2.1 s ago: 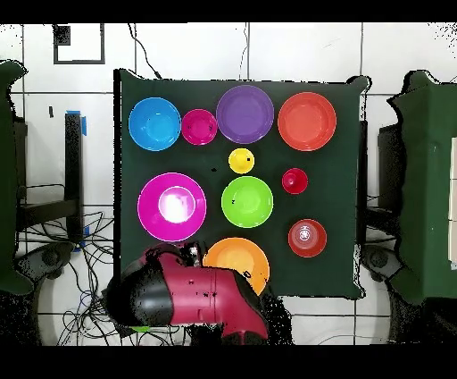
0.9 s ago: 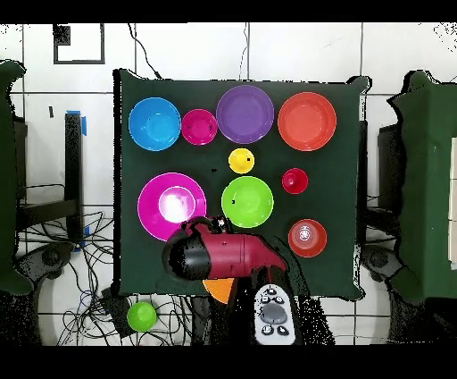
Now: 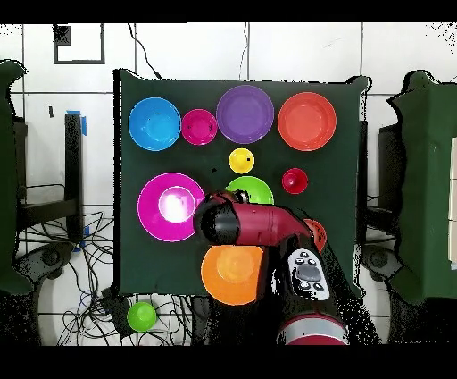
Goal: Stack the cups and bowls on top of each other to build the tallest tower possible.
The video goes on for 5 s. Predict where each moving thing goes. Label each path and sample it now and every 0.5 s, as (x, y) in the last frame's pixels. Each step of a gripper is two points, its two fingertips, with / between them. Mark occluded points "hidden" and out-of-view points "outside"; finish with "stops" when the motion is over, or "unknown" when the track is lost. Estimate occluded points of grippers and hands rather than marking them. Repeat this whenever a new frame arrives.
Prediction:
small yellow cup: (241, 161) (241, 161) (241, 161) (241, 161) (241, 161) (240, 162) (239, 165) (241, 169) (241, 173) (243, 172) (246, 161)
lime green bowl: (247, 202) (247, 202) (247, 202) (247, 202) (247, 202) (247, 202) (247, 203) (249, 210) stops
gripper: (223, 194)/(237, 193) (234, 188)/(248, 187) (228, 182)/(242, 181) (221, 169)/(235, 167) (217, 163)/(231, 161) (220, 169)/(233, 167) (222, 177)/(235, 175) (227, 182)/(240, 180) (233, 183)/(234, 182) (234, 181)/(234, 181) (235, 171)/(236, 171)

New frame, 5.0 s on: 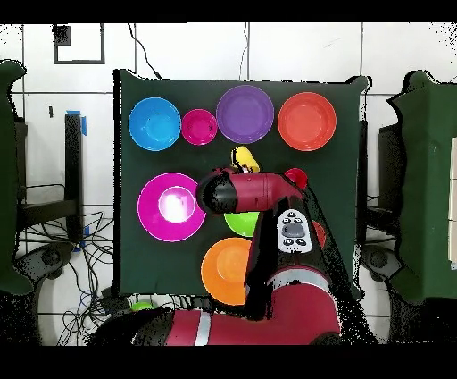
small yellow cup: (246, 161) (252, 144) hidden (270, 163) (277, 169) hidden hidden hidden hidden hidden hidden
gripper: (236, 170)/(236, 170) (244, 153)/(244, 153) (255, 152)/(255, 152) (263, 167)/(264, 167) (277, 177)/(277, 177) (287, 179)/(288, 179) (287, 184)/(288, 184) (282, 189)/(283, 189) (284, 201)/(284, 200) (286, 204)/(287, 204) (287, 203)/(287, 203)

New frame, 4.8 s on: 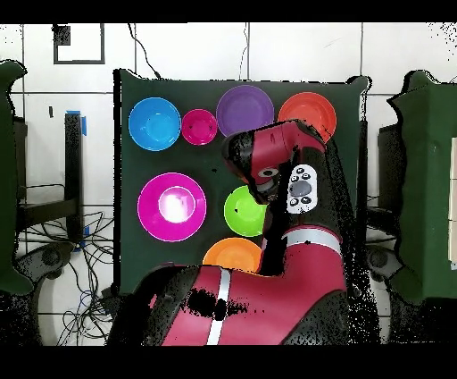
gripper: (287, 204)/(287, 204) (287, 202)/(288, 202) (292, 191)/(292, 190) (293, 186)/(294, 186) (293, 186)/(294, 186) (294, 186)/(294, 186) (294, 189)/(295, 189) (295, 192)/(295, 192) (294, 197)/(295, 197) stops

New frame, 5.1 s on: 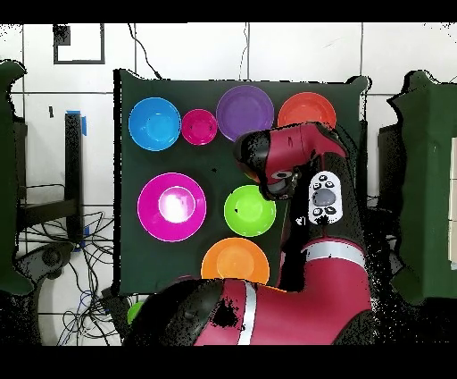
gripper: (293, 198)/(293, 198) (291, 198)/(291, 198) (289, 198)/(289, 197) (287, 198)/(287, 198) (283, 204)/(285, 204) (278, 207)/(291, 202) (279, 204)/(292, 199) (280, 200)/(294, 195) (280, 200)/(294, 196) (282, 201)/(296, 197) (287, 206)/(301, 202)

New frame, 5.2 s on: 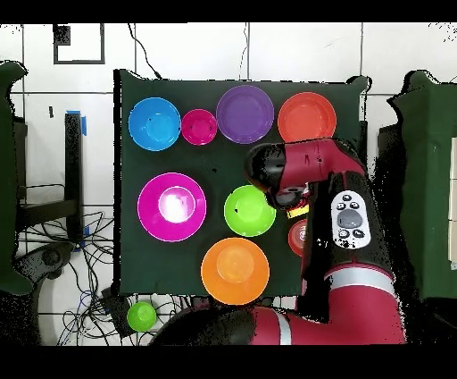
gripper: (288, 204)/(302, 200) (288, 193)/(301, 190) (289, 210)/(303, 207) (289, 224)/(304, 222) (307, 222)/(321, 224) (319, 225)/(333, 229) (303, 225)/(315, 230) (284, 224)/(296, 229) (271, 225)/(283, 230) (265, 231)/(276, 234) (275, 237)/(286, 241)

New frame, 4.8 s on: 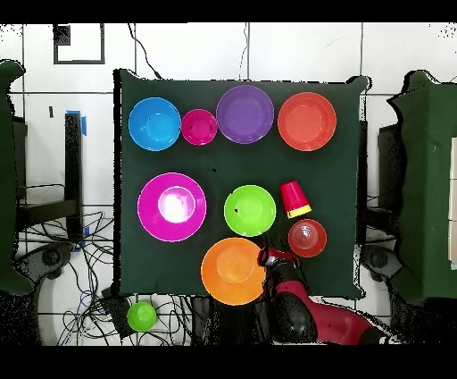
small glossy red bowl: (307, 238) (307, 238) (307, 238) (308, 238) (310, 237) (311, 236) (312, 234) (314, 231) stops
gripper: (268, 233)/(279, 237) (281, 241)/(292, 245) (277, 245)/(288, 248) (276, 244)/(287, 246) (279, 244)/(290, 245) (280, 244)/(290, 245) (280, 240)/(291, 241) (283, 236)/(294, 238) (289, 236)/(300, 238) (289, 235)/(300, 237) (283, 234)/(294, 236)

